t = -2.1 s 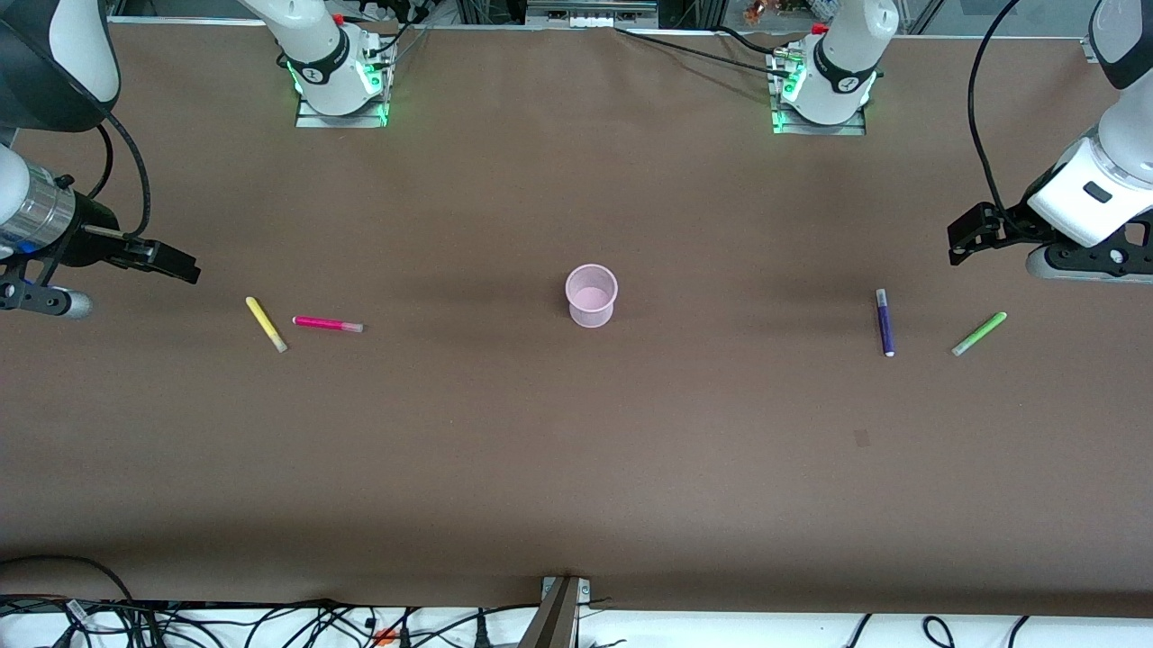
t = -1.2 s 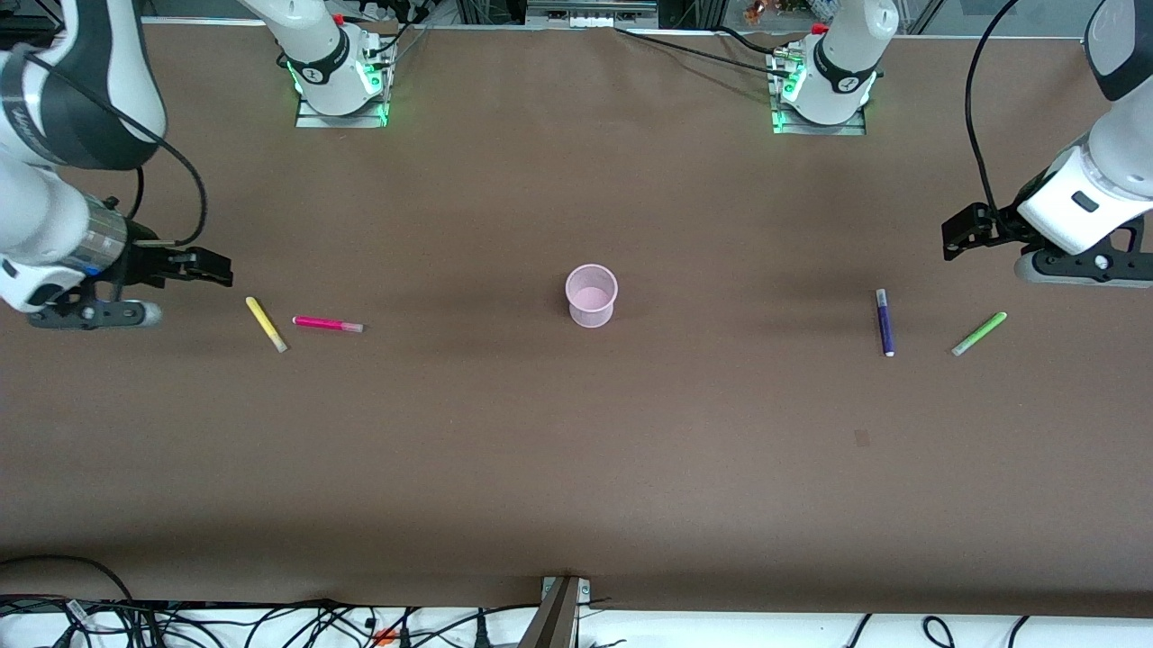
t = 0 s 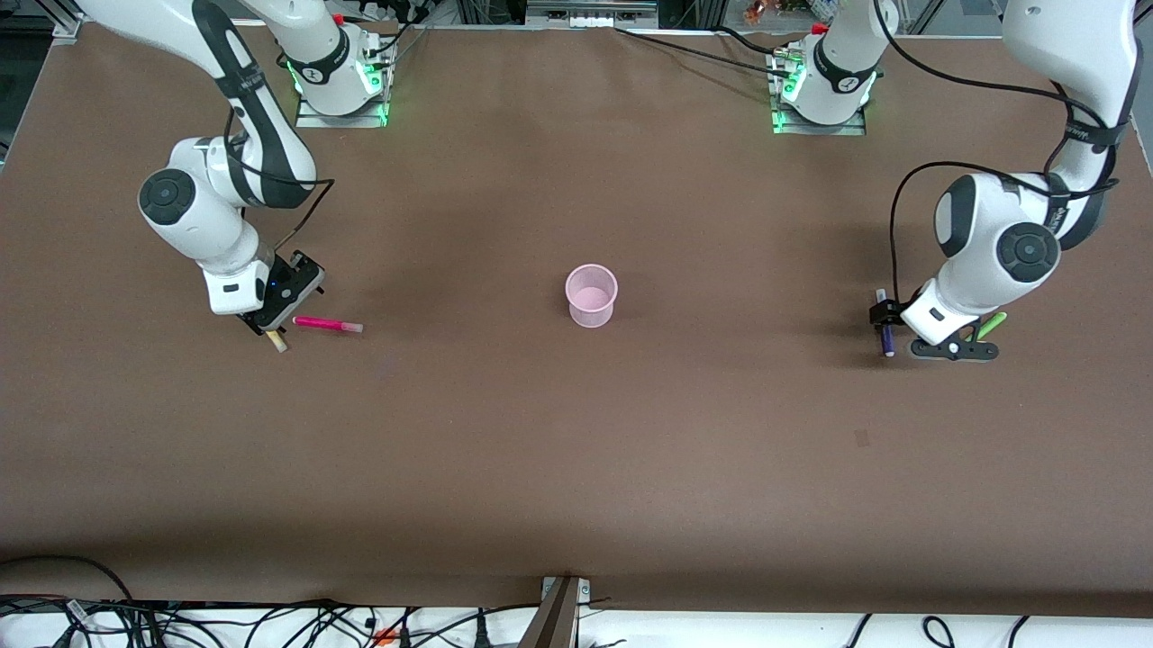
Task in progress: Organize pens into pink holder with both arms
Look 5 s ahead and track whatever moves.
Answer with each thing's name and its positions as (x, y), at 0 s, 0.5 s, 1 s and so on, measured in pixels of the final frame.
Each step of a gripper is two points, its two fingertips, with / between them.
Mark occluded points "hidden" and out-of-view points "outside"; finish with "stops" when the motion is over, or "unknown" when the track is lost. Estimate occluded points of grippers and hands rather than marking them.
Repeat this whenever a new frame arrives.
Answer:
pink pen: (328, 324) (328, 324) (327, 326) (325, 334) (332, 343) (386, 320) (441, 296) (503, 277) (555, 262) (565, 269) (571, 274)
purple pen: (885, 322) (885, 322) (885, 322) (885, 323) (888, 324) (888, 321) (888, 319) (881, 323) (869, 326) (837, 324) (811, 317)
robot's left gripper: (877, 324)/(927, 327) (858, 326)/(901, 330) (865, 340)/(892, 343) (877, 343)/(886, 344) (881, 347)/(890, 348) (867, 348)/(877, 350) (877, 339)/(886, 342) (877, 337)/(883, 343) (859, 337)/(862, 345) (833, 327)/(832, 338) (811, 316)/(809, 327)
robot's right gripper: (282, 329)/(317, 293) (291, 343)/(322, 307) (299, 346)/(323, 319) (309, 341)/(320, 329) (311, 350)/(317, 343) (320, 331)/(327, 322) (412, 289)/(418, 280) (506, 284)/(512, 277) (545, 262)/(549, 256) (555, 272)/(560, 267) (560, 271)/(565, 266)

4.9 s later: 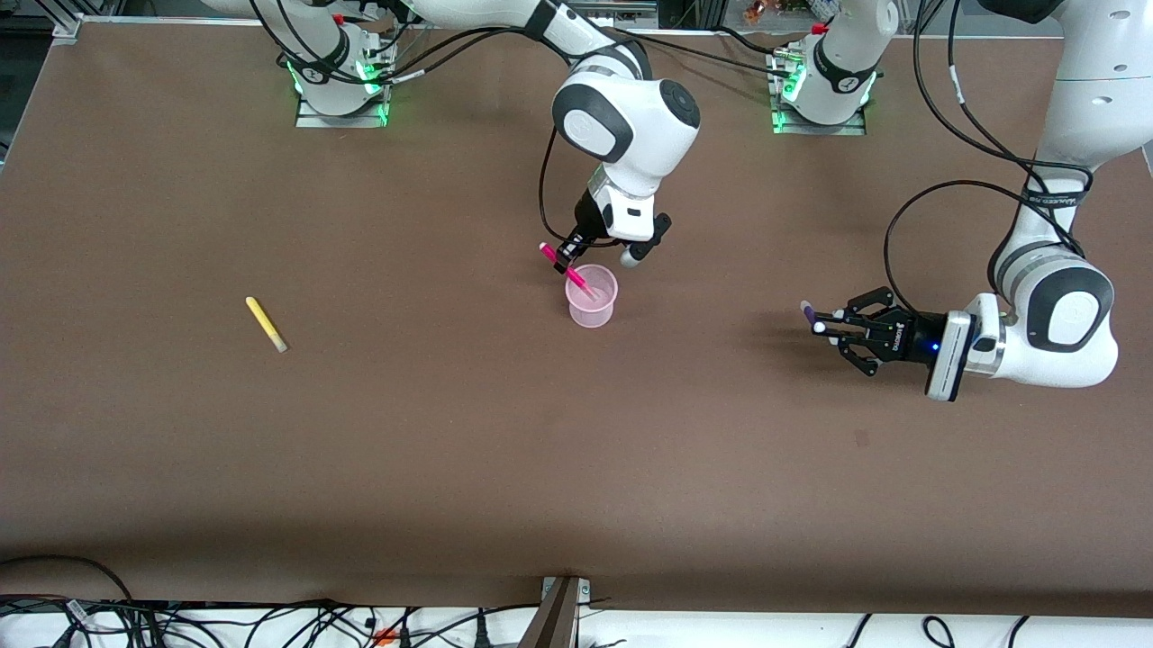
pink pen: (571, 274) (574, 277) (577, 281) (584, 292) stops
purple pen: (814, 319) (799, 313) (796, 317) (796, 317) (777, 313) (716, 304) (640, 293) (604, 288) (601, 288) (589, 297) (585, 297)
robot's left gripper: (813, 318)/(811, 329) (799, 310)/(796, 322) (804, 314)/(801, 326) (803, 313)/(800, 326) (790, 308)/(787, 320) (717, 293)/(713, 305) (624, 289)/(622, 300) (595, 275)/(592, 286) (595, 276)/(593, 287) (597, 262)/(591, 301) (614, 261)/(605, 317)
robot's right gripper: (559, 271)/(564, 266) (561, 277)/(566, 272) (564, 275)/(568, 271) (558, 282)/(576, 266) (511, 274)/(548, 246) (245, 228)/(322, 211) (105, 261)/(184, 248) (94, 276)/(160, 272) (80, 289)/(147, 288) (65, 291)/(134, 291) (63, 291)/(132, 291)

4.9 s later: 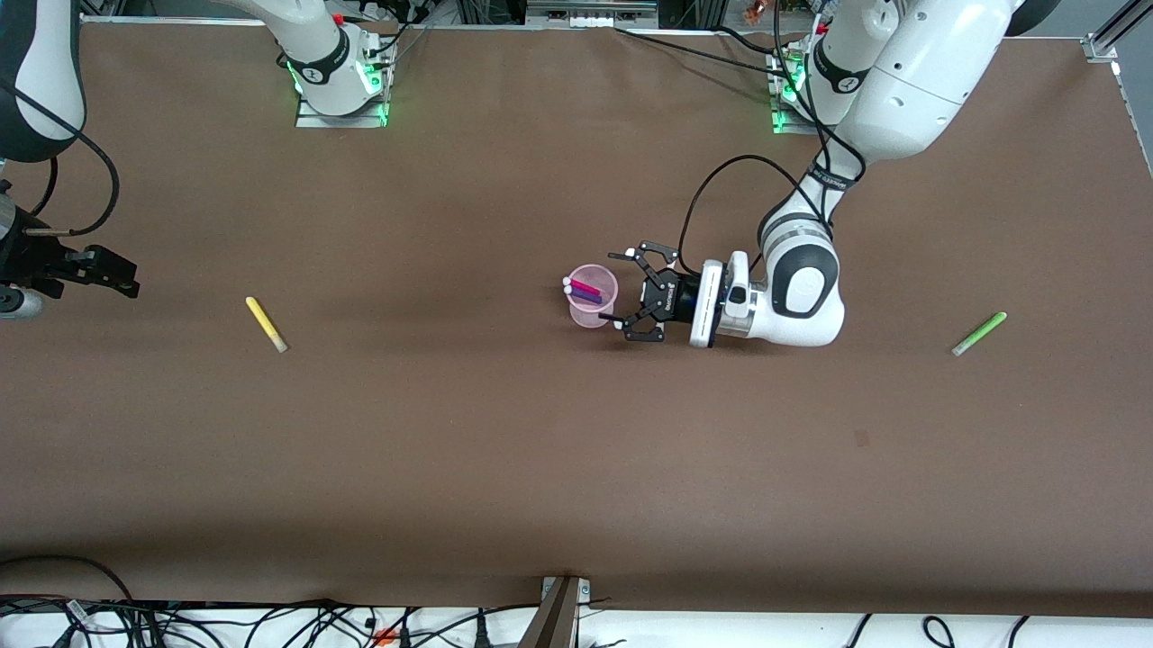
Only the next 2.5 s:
robot's left gripper: (607, 258)/(598, 313) (668, 267)/(657, 326) (768, 255)/(765, 307) (820, 265)/(848, 304) (905, 252)/(969, 281) (942, 201)/(1023, 213)
robot's right gripper: (64, 291)/(133, 292) (59, 291)/(126, 292) (64, 286)/(126, 293) (118, 260)/(179, 275) (130, 256)/(190, 272) (130, 256)/(191, 272)

